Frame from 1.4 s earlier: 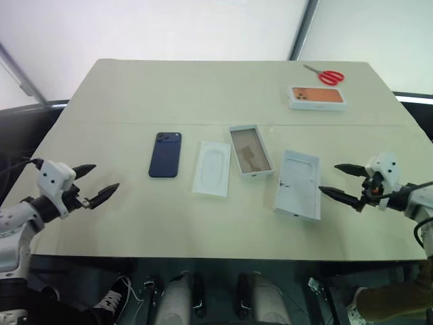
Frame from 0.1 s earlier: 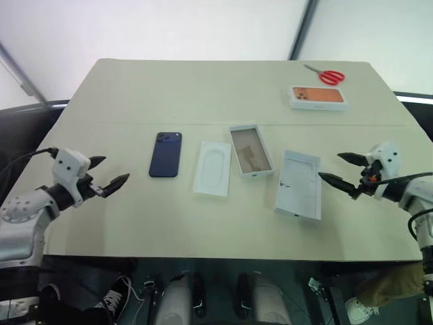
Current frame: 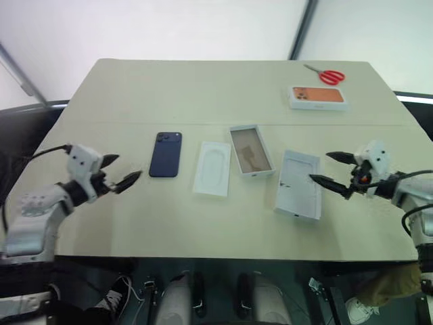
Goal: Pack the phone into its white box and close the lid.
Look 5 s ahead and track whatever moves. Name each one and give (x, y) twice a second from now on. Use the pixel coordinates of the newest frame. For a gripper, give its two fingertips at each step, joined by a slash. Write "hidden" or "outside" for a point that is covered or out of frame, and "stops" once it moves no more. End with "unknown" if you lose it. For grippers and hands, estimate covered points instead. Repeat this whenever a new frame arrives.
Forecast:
white insert tray: (212, 169) (215, 169) (218, 169) (220, 166) (213, 159) (208, 151) (218, 150) (227, 150) (234, 158) (234, 162) (233, 166)
white box base with brown interior: (251, 152) (253, 152) (255, 152) (256, 152) (257, 150) (258, 152) (248, 159) (238, 165) stops
left gripper: (120, 156)/(143, 171) (156, 161)/(169, 172) (193, 166)/(194, 173) (211, 170)/(209, 173) (203, 163)/(201, 165) (197, 156)/(195, 158) (206, 155)/(204, 158) (216, 154)/(214, 157) (211, 155)/(213, 158) (194, 148)/(203, 153) (177, 141)/(193, 147)
right gripper: (325, 154)/(309, 175) (307, 149)/(293, 173) (289, 144)/(277, 172) (276, 144)/(266, 172) (264, 160)/(259, 177) (255, 173)/(252, 178) (266, 167)/(262, 179) (277, 161)/(271, 180) (267, 161)/(262, 178) (251, 167)/(248, 176) (234, 172)/(233, 175)

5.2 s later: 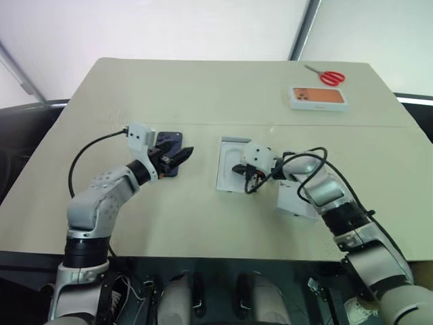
white insert tray: (233, 167) (232, 165) (231, 163) (231, 161) (231, 161) (231, 162) (233, 162) (238, 165) stops
white box base with brown interior: (234, 165) (233, 164) (232, 163) (231, 162) (231, 163) (231, 164) (233, 164) (238, 167) stops
white box lid: (299, 186) (299, 186) (298, 186) (298, 186) (298, 186) (299, 186) (301, 187) (309, 189) stops
left gripper: (176, 141)/(194, 147) (178, 142)/(195, 148) (180, 143)/(197, 149) (181, 144)/(199, 150) (191, 150)/(201, 154) (200, 156)/(204, 159) (212, 162)/(211, 164) (219, 168)/(218, 170) (215, 168)/(215, 170) (178, 150)/(181, 153) (157, 143)/(157, 147)
right gripper: (232, 168)/(232, 170) (231, 160)/(231, 162) (231, 152)/(231, 154) (231, 152)/(231, 154) (238, 156)/(238, 158) (245, 160)/(245, 162) (251, 164)/(251, 166) (257, 169)/(257, 172) (254, 168)/(253, 172) (227, 146)/(224, 153) (198, 142)/(196, 150)

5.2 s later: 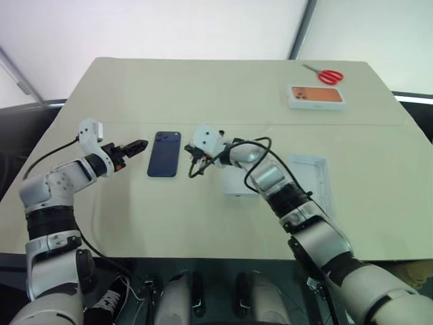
dark blue phone: (164, 154) (165, 155) (166, 156) (168, 156) (168, 156) (167, 157) (167, 154) (170, 150) (176, 148) (180, 150) (179, 151)
left gripper: (148, 142)/(145, 147) (158, 145)/(153, 150) (168, 148)/(161, 154) (172, 151)/(164, 156) (173, 155)/(166, 161) (171, 161)/(166, 167) (169, 161)/(166, 165) (173, 157)/(170, 162) (179, 157)/(176, 161) (183, 159)/(180, 163) (183, 160)/(180, 164)
right gripper: (185, 146)/(185, 149) (182, 154)/(182, 159) (180, 161)/(179, 169) (182, 162)/(180, 170) (182, 162)/(180, 170) (180, 162)/(179, 171) (180, 159)/(178, 166) (212, 165)/(210, 185) (235, 175)/(235, 200) (237, 181)/(237, 200) (235, 184)/(235, 198)

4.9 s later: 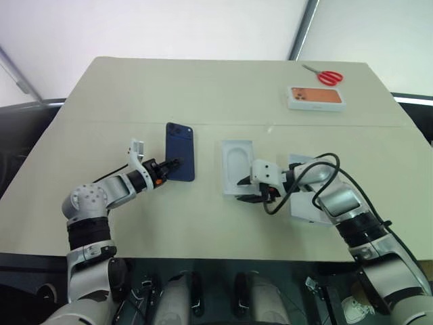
dark blue phone: (180, 152) (178, 148) (175, 145) (173, 140) (185, 141) (204, 152) (208, 162) (214, 165) stops
white insert tray: (240, 167) (232, 167) (223, 168) (217, 169) stops
white box base with brown interior: (240, 169) (232, 169) (223, 170) (217, 171) stops
left gripper: (183, 160)/(181, 165) (180, 158)/(178, 162) (177, 155)/(174, 159) (175, 150)/(173, 154) (188, 149)/(186, 153) (207, 160)/(205, 165) (211, 166)/(206, 172) (216, 160)/(207, 169) (210, 151)/(205, 158) (206, 148)/(203, 154) (198, 150)/(194, 156)
right gripper: (237, 183)/(237, 198) (228, 186)/(227, 198) (220, 188)/(218, 197) (213, 188)/(209, 202) (224, 172)/(218, 195) (248, 149)/(241, 170) (253, 146)/(244, 166) (250, 146)/(241, 166) (245, 144)/(237, 163) (230, 142)/(224, 155) (213, 150)/(211, 152)

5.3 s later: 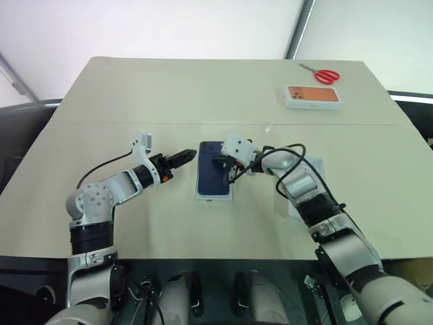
dark blue phone: (214, 168) (215, 167) (215, 164) (214, 164) (214, 169) (212, 172) (212, 172) (214, 172) (215, 171) (225, 173) (254, 176)
white insert tray: (214, 171) (215, 171) (215, 171) (214, 171) (214, 171) (212, 171) (213, 171) (214, 171) (215, 171) (225, 173) (254, 176)
white box base with brown interior: (214, 173) (215, 173) (215, 173) (214, 173) (214, 173) (212, 173) (213, 173) (214, 173) (215, 173) (225, 174) (254, 178)
white box lid: (309, 189) (310, 189) (310, 189) (309, 189) (309, 189) (306, 188) (307, 188) (308, 188) (310, 188) (317, 191) (327, 197)
left gripper: (197, 150)/(194, 156) (197, 150)/(194, 156) (198, 149)/(194, 155) (198, 150)/(195, 156) (200, 152)/(197, 158) (200, 152)/(196, 158) (199, 154)/(196, 160) (197, 159)/(194, 164) (195, 164)/(192, 168) (206, 165)/(205, 169) (237, 168)/(235, 171)
right gripper: (213, 158)/(212, 160) (215, 158)/(213, 160) (217, 153)/(216, 156) (219, 131)/(217, 133) (213, 136)/(212, 138) (212, 146)/(211, 148) (214, 151)/(212, 153) (225, 159)/(224, 161) (237, 167)/(236, 169) (246, 170)/(245, 173) (273, 173)/(272, 175)

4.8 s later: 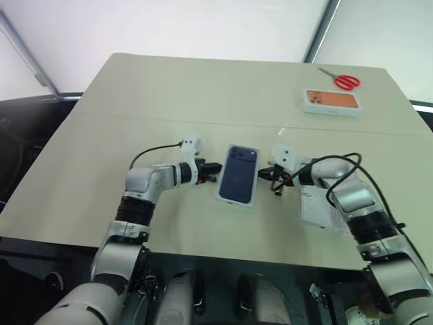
dark blue phone: (239, 175) (277, 179) (274, 178) (273, 176) (273, 176) (271, 175) (271, 175) (271, 175) (270, 175) stops
white insert tray: (239, 175) (277, 179) (275, 178) (274, 176) (274, 176) (271, 175) (272, 175) (272, 175) (271, 175) stops
white box base with brown interior: (239, 176) (277, 180) (275, 179) (274, 178) (274, 177) (271, 177) (272, 177) (272, 177) (271, 177) stops
white box lid: (325, 195) (331, 200) (335, 202) (348, 208) (362, 207) (362, 204) (364, 204) (362, 204) (359, 202) (324, 177) (251, 135)
left gripper: (223, 165)/(221, 169) (258, 171)/(256, 173) (238, 167)/(237, 169) (229, 161)/(227, 163) (220, 157)/(219, 159) (216, 158)/(219, 162) (207, 154)/(217, 172) (206, 155)/(216, 180) (207, 159)/(214, 187) (204, 154)/(214, 182) (198, 139)/(211, 158)
right gripper: (258, 172)/(258, 175) (294, 173)/(294, 176) (296, 176)/(295, 178) (305, 192)/(304, 194) (320, 206)/(320, 208) (314, 185)/(311, 190) (326, 180)/(310, 192) (330, 186)/(316, 196) (332, 193)/(325, 198) (304, 174)/(302, 175) (243, 133)/(240, 131)

